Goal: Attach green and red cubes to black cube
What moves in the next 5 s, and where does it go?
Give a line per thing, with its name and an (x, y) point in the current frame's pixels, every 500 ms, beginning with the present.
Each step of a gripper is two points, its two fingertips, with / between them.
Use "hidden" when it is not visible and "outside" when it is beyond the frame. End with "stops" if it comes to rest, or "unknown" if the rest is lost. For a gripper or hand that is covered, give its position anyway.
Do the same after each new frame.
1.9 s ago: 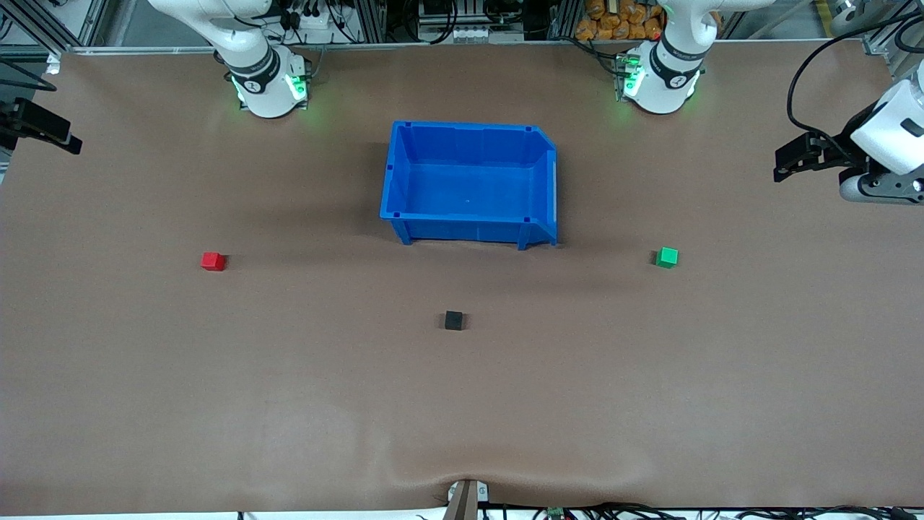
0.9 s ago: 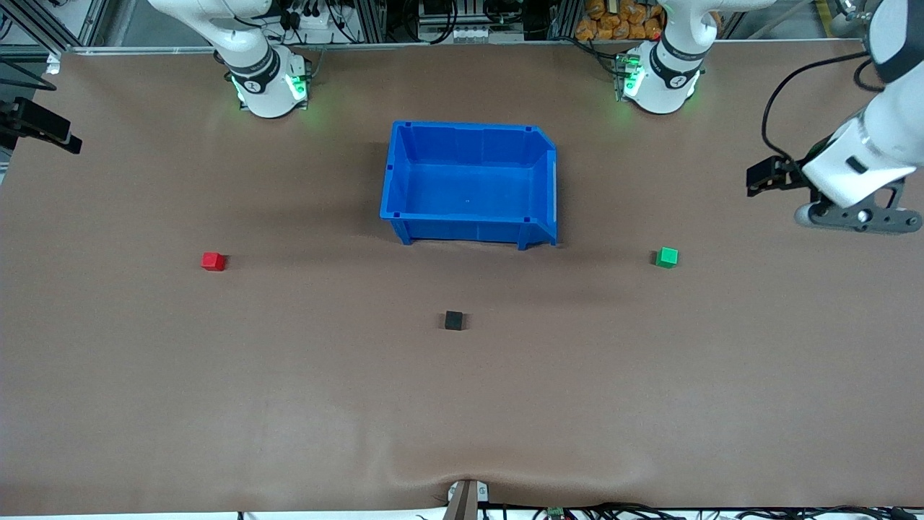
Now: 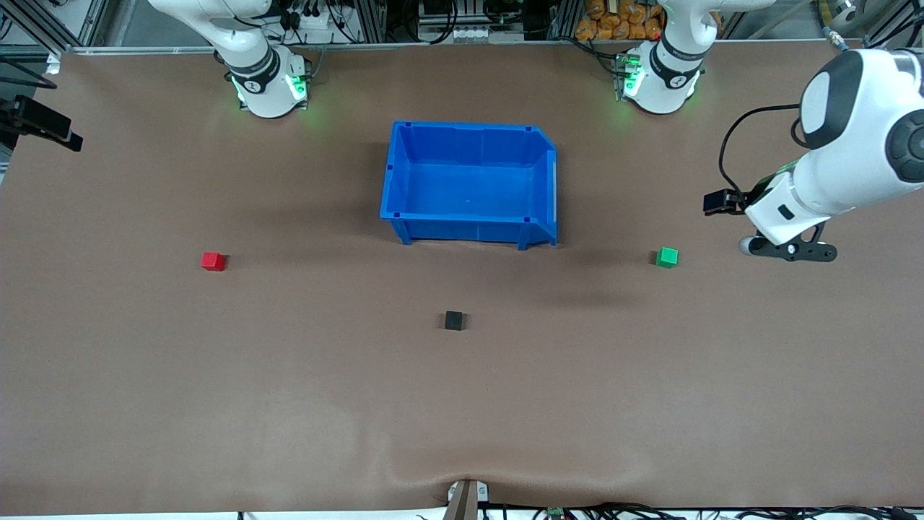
red cube: (214, 261) (214, 261) (214, 261) (214, 261) (214, 261) (216, 262) (235, 263) (255, 264) (292, 273) (354, 293) (416, 313)
green cube: (667, 257) (667, 257) (667, 257) (667, 257) (667, 257) (667, 257) hidden hidden hidden hidden (618, 290)
robot's left gripper: (711, 214)/(760, 218) (699, 223)/(746, 227) (687, 231)/(731, 234) (679, 236)/(721, 240) (667, 250)/(706, 254) (652, 262)/(690, 268) (650, 262)/(686, 268) (649, 262)/(685, 267) (656, 258)/(672, 260) (659, 270)/(674, 268) (629, 292)/(641, 282)
robot's right gripper: (19, 141)/(79, 145) (7, 137)/(69, 141) (5, 167)/(66, 171) (80, 229)/(128, 235) (139, 259)/(177, 267) (176, 269)/(210, 275) (203, 265)/(219, 267) (214, 256)/(228, 261) (310, 277)/(318, 291) (402, 311)/(402, 328) (427, 310)/(425, 326)

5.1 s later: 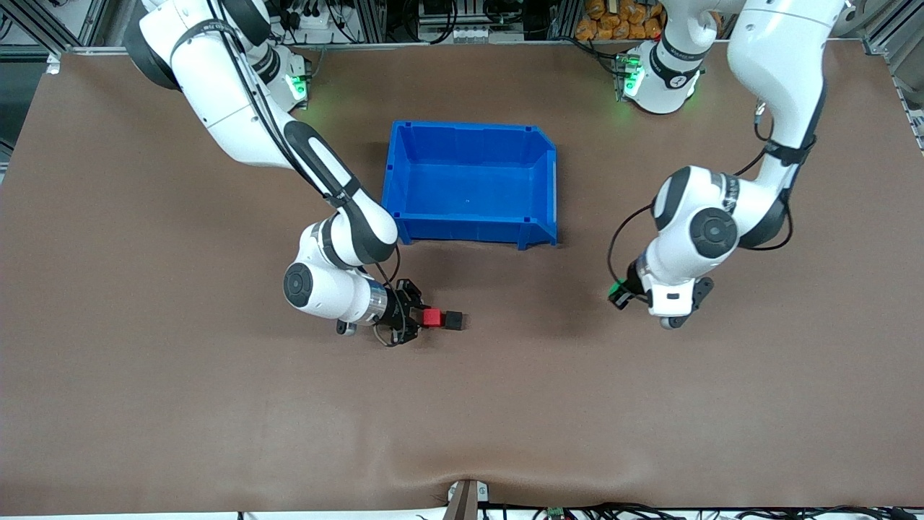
green cube: (618, 290) (582, 304) (546, 319) (514, 322) (489, 319) (475, 317) (470, 318) stops
robot's left gripper: (617, 298)/(627, 286) (578, 318)/(582, 303) (549, 328)/(547, 312) (517, 328)/(513, 312) (491, 325)/(489, 310) (480, 320)/(478, 304) (472, 327)/(470, 312) (469, 335)/(469, 306) (500, 348)/(503, 308) (583, 358)/(591, 314) (660, 308)/(681, 271)
robot's right gripper: (428, 309)/(426, 325) (432, 313)/(430, 330) (381, 299)/(384, 340) (277, 310)/(292, 352) (202, 284)/(238, 315) (127, 217)/(174, 245) (22, 153)/(86, 167) (9, 141)/(73, 146) (16, 137)/(79, 143) (18, 137)/(81, 143) (3, 140)/(67, 136)

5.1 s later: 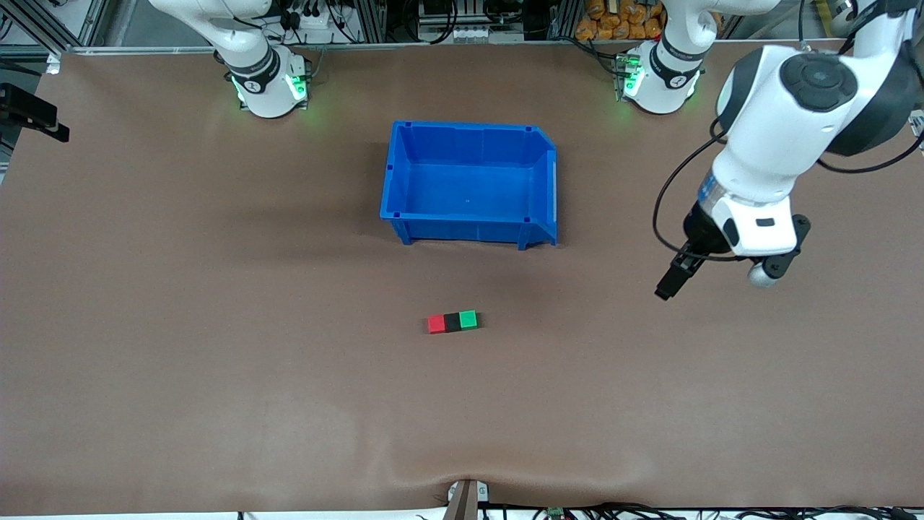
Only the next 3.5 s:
robot's left gripper: (667, 297)/(691, 262) (722, 249)/(762, 225) (734, 204)/(787, 201) (768, 183)/(829, 189) (775, 192)/(838, 198) (775, 173)/(837, 180) (769, 182)/(831, 189) (770, 184)/(832, 188)
robot's right gripper: (3, 139)/(66, 136) (25, 140)/(83, 143) (28, 141)/(85, 143) (26, 141)/(83, 144) stops

